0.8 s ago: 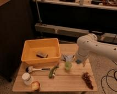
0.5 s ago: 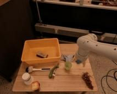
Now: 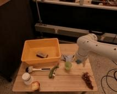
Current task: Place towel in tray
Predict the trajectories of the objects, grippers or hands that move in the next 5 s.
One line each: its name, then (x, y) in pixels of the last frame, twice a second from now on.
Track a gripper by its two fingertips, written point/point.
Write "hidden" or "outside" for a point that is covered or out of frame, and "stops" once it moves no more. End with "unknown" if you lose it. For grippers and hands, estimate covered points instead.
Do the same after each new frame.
gray towel: (68, 58) (68, 58) (68, 58) (68, 58) (68, 58) (68, 58) (67, 58) (67, 58) (67, 59) (67, 58) (70, 54)
robot's right gripper: (73, 60)/(84, 65) (73, 60)/(84, 65) (73, 60)/(84, 65) (73, 60)/(84, 65) (68, 54)/(79, 57) (67, 52)/(76, 54) (65, 54)/(74, 56) (62, 55)/(71, 57) (62, 59)/(69, 59) (66, 56)/(67, 57) (70, 53)/(70, 54)

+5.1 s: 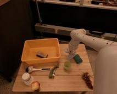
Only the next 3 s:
gray towel: (70, 54) (66, 48) (58, 45) (53, 48) (51, 53) (48, 55) (45, 54)
robot's right gripper: (70, 52)/(71, 52) (66, 47)/(67, 47) (58, 41)/(59, 42) (52, 45)/(53, 45) (50, 53)/(53, 53) (44, 54)/(54, 53) (43, 52)/(54, 52)

